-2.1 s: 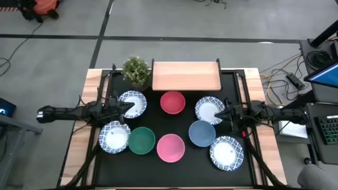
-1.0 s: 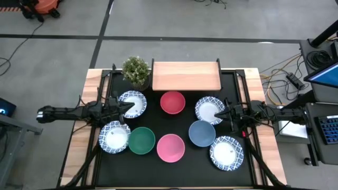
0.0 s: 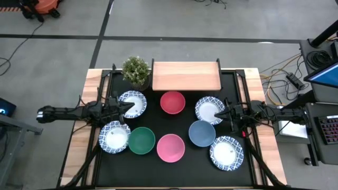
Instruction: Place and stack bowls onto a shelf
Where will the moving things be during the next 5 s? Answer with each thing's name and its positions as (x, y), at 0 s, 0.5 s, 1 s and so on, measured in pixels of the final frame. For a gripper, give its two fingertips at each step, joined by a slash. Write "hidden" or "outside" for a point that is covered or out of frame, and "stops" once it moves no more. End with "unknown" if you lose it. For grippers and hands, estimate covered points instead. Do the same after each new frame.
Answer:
blue bowl: (202, 134) (202, 134) (202, 134) (202, 134) (202, 134) (202, 134) (202, 134) (202, 134) (200, 131) (196, 126) (192, 119)
left gripper: (135, 104)/(135, 104) (135, 104)/(135, 104) (135, 103)/(135, 103) (126, 97)/(126, 96) (132, 100)/(132, 99) (138, 103)/(138, 102) (143, 104)/(143, 103) (146, 104)/(146, 103) stops
right gripper: (214, 115)/(214, 115) (214, 115)/(214, 115) (214, 115)/(214, 115) (218, 106)/(218, 107) (215, 110)/(215, 113) (212, 115)/(213, 119) (209, 118)/(209, 124) (207, 119)/(205, 127) (205, 118)/(202, 125) (202, 115)/(201, 119) (199, 109)/(198, 112)

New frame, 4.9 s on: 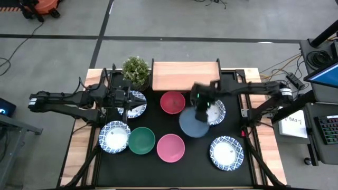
blue bowl: (194, 122) (187, 105) (180, 88) (173, 71) stops
right gripper: (201, 112)/(199, 115) (194, 96)/(192, 99) (187, 80)/(185, 82) (180, 63)/(178, 65) (178, 63)/(177, 65) (183, 59)/(177, 63) (200, 75)/(192, 78) (204, 107)/(198, 111) (208, 119)/(204, 128) stops

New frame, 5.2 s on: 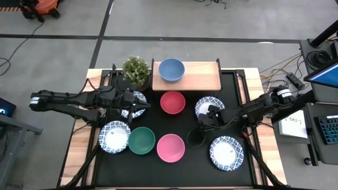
blue and white patterned plate: (210, 110) (209, 111) (208, 104) (207, 94) (207, 83) (204, 74) (203, 71) stops
right gripper: (208, 118)/(204, 126) (206, 120)/(205, 124) (206, 114)/(205, 117) (206, 104)/(205, 106) (206, 93)/(204, 96) (203, 84)/(202, 86) (201, 81)/(200, 83) stops

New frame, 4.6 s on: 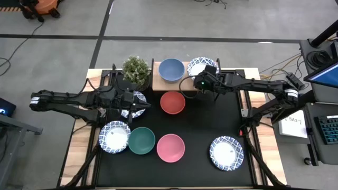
left gripper: (151, 106)/(151, 105) (151, 106)/(151, 105) (151, 106)/(151, 105) (157, 106)/(157, 105) (166, 110)/(167, 107) (168, 116)/(170, 110) (168, 118)/(173, 109) (167, 115)/(172, 105) (165, 115)/(171, 105) (164, 115)/(170, 107) (166, 113)/(167, 110)
right gripper: (200, 80)/(199, 82) (200, 78)/(198, 84) (203, 81)/(201, 89) (210, 95)/(210, 103) (215, 106)/(215, 112) (213, 104)/(213, 107) (212, 103)/(212, 105) stops

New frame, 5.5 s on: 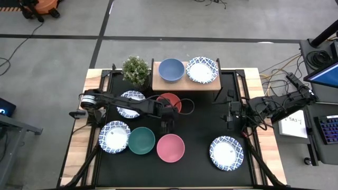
red bowl: (169, 105) (171, 89) (173, 76) (172, 72) (172, 68) stops
left gripper: (165, 113)/(167, 111) (166, 99)/(168, 97) (167, 87)/(169, 85) (167, 82)/(169, 80) (168, 78)/(169, 76) (168, 75)/(170, 73) (168, 75)/(170, 73) (167, 75)/(170, 72) (168, 75)/(170, 73) (168, 76)/(170, 74) (167, 78)/(170, 75)

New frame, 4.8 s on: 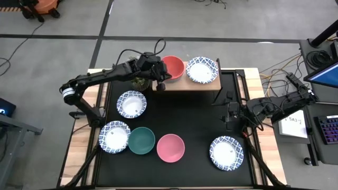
blue and white patterned plate: (132, 104) (132, 104) (132, 104) (132, 104) (132, 104) (132, 104) (132, 104) (131, 104) (144, 98) (166, 90) (188, 82)
left gripper: (169, 78)/(171, 75) (163, 79)/(167, 74) (157, 79)/(161, 70) (149, 94)/(152, 85) (142, 109)/(143, 100) (137, 118)/(138, 109) (137, 117)/(138, 111) (136, 115)/(137, 112) (146, 110)/(147, 108) (163, 103)/(164, 101) (180, 97)/(180, 94)
right gripper: (211, 105)/(211, 106) (211, 105)/(211, 106) (211, 105)/(211, 106) (211, 104)/(211, 105) (211, 104)/(211, 105) (211, 103)/(213, 110) (211, 102)/(214, 115) (211, 102)/(214, 115) (216, 103)/(219, 116) (223, 105)/(227, 119) (230, 107)/(234, 122)

